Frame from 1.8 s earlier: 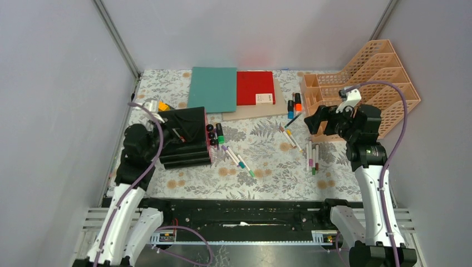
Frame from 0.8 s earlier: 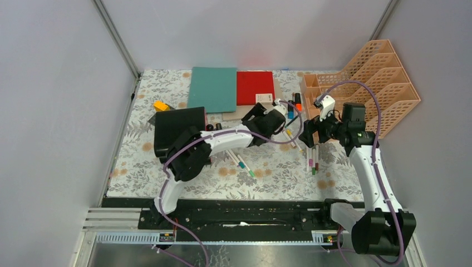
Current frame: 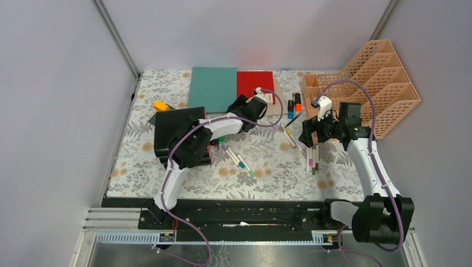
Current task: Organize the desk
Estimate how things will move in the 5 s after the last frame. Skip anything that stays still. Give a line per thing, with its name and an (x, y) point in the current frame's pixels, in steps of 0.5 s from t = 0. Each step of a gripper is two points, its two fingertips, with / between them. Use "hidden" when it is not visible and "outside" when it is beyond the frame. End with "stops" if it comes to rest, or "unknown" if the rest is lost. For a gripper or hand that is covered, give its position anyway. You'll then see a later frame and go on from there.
teal folder: (212, 89) (212, 89) (218, 90) (224, 90) (230, 91) (236, 91) (242, 92) (248, 92) (255, 93) (258, 92) (260, 91)
robot's left gripper: (229, 107)/(238, 114) (228, 105)/(235, 111) (230, 106)/(230, 106) (233, 99)/(233, 99) (244, 101)/(244, 101) (248, 111)/(248, 111) (253, 121)/(253, 121) (256, 125)/(256, 125) (254, 120)/(269, 130) (238, 117)/(252, 127) (229, 116)/(239, 125)
robot's right gripper: (299, 139)/(314, 129) (299, 139)/(314, 129) (299, 139)/(314, 129) (298, 139)/(314, 129) (291, 132)/(304, 126) (270, 103)/(281, 106) (257, 98)/(268, 106) (255, 102)/(257, 104) (261, 100)/(261, 100) (279, 92)/(279, 92) (290, 99)/(290, 99)

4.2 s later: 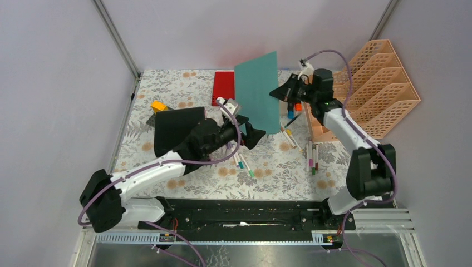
teal folder: (257, 93) (259, 92) (261, 91) (263, 89) (265, 88) (266, 87) (268, 86) (270, 84) (272, 83) (274, 82) (275, 81)
robot's left gripper: (249, 119)/(265, 131) (231, 117)/(243, 126) (228, 115)/(237, 124) (233, 116)/(239, 123) (243, 118)/(242, 123) (242, 110)/(243, 117) (243, 116)/(243, 117) (243, 116)/(244, 117) (259, 105)/(260, 107) (270, 97)/(271, 99) (285, 91)/(286, 93)
robot's right gripper: (270, 93)/(270, 93) (286, 95)/(286, 95) (291, 103)/(291, 103) (290, 107)/(290, 107) (290, 107)/(290, 107) (289, 108)/(289, 108) (289, 109)/(289, 109) (293, 105)/(303, 93) (308, 90)/(324, 72) (309, 81)/(327, 64) (312, 58)/(333, 60)

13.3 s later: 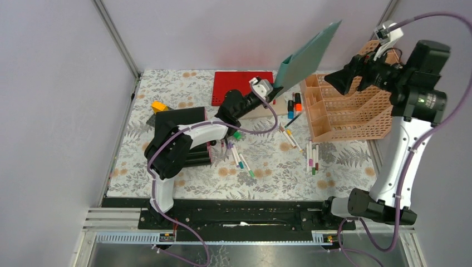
teal folder: (305, 60) (320, 63) (332, 76) (342, 77) (335, 76) (318, 66) (290, 52) (275, 59) (271, 62) (268, 65) (269, 66)
orange file organizer: (358, 94) (358, 94) (358, 94) (358, 94) (358, 94) (358, 94) (358, 94) (357, 94) (348, 90) (337, 86) (335, 85)
red notebook: (243, 89) (243, 89) (243, 89) (243, 89) (243, 89) (243, 89) (243, 89) (243, 89) (241, 89) (237, 89) (234, 89)
beige folder: (252, 100) (252, 100) (252, 100) (252, 100) (252, 100) (252, 100) (252, 100) (252, 100) (250, 100) (244, 100) (240, 100)
orange highlighter: (298, 102) (298, 102) (298, 102) (298, 102) (298, 102) (298, 102) (298, 102) (298, 102) (290, 103) (281, 105) (278, 106)
blue highlighter: (291, 109) (291, 109) (291, 109) (291, 109) (291, 109) (291, 109) (291, 109) (291, 109) (286, 112) (280, 115) (277, 117)
robot's left gripper: (282, 84)/(283, 86) (293, 84)/(293, 85) (305, 93)/(306, 94) (314, 94)/(314, 95) (321, 99)/(321, 100) (294, 84)/(295, 85) (266, 80)/(267, 81) (255, 87)/(255, 88) (250, 92)/(251, 93) (248, 93)/(249, 95) (252, 97)/(253, 98)
robot's right gripper: (325, 77)/(343, 67) (330, 95)/(348, 74) (323, 99)/(341, 77) (315, 101)/(325, 85) (316, 110)/(327, 93) (319, 134)/(334, 123) (323, 116)/(332, 113) (322, 109)/(327, 107) (318, 111)/(318, 110) (305, 111)/(305, 111) (309, 110)/(309, 110)

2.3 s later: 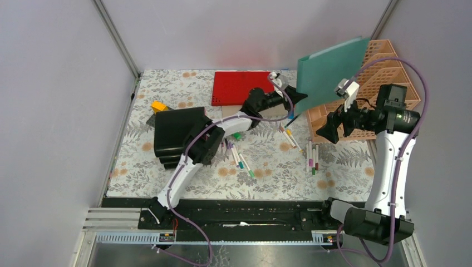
teal folder: (330, 74) (297, 50) (280, 57) (272, 61) (269, 65) (267, 65) (273, 67) (282, 59) (302, 54) (323, 60) (323, 55)
orange file organizer: (358, 94) (358, 94) (358, 94) (352, 92) (340, 87) (334, 85) (337, 85) stops
red notebook: (243, 89) (243, 89) (243, 89) (242, 89) (239, 89) (234, 89) stops
beige folder: (252, 100) (252, 100) (252, 100) (251, 100) (247, 100) (240, 100) stops
orange highlighter: (298, 102) (298, 102) (298, 102) (294, 103) (284, 105) (278, 106) stops
blue highlighter: (291, 109) (291, 109) (291, 109) (288, 111) (282, 114) (277, 117) stops
robot's left gripper: (306, 92)/(307, 93) (275, 77)/(276, 78) (257, 84)/(258, 85) (251, 90)/(252, 91) (249, 94)/(249, 95) (250, 94)/(251, 95) (257, 93)/(258, 94) (266, 83)/(267, 84) (284, 76)/(285, 77) (306, 83)/(306, 83) (305, 78)/(305, 79)
robot's right gripper: (317, 131)/(330, 116) (323, 122)/(334, 117) (324, 108)/(333, 105) (321, 111)/(322, 111) (309, 111)/(309, 110) (305, 111)/(306, 110) (312, 109)/(312, 109) (311, 109)/(327, 102) (322, 103)/(341, 97) (322, 106)/(340, 101) (319, 109)/(335, 103)

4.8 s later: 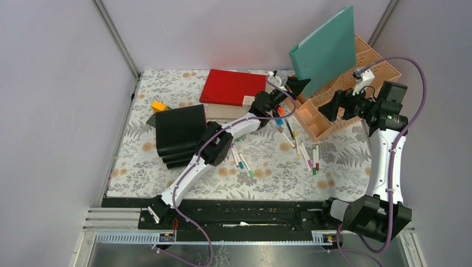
teal folder: (324, 53) (319, 59) (310, 44) (318, 43) (320, 56) (329, 64) (337, 71) (339, 74) (338, 74) (339, 73) (340, 70)
robot's left gripper: (308, 76)/(308, 77) (301, 81)/(302, 81) (297, 72)/(298, 73) (304, 68)/(305, 69) (306, 79)/(307, 80) (306, 78)/(310, 82) (301, 79)/(312, 89) (283, 67)/(299, 80) (244, 86)/(261, 99) (216, 109)/(233, 120) (206, 115)/(224, 126)
robot's right gripper: (319, 108)/(336, 103) (318, 110)/(334, 104) (318, 110)/(334, 104) (318, 111)/(334, 105) (318, 111)/(334, 105) (318, 111)/(334, 105) (318, 111)/(334, 105) (328, 86)/(347, 86) (353, 46)/(371, 58) (352, 53)/(361, 65) (358, 59)/(359, 59)

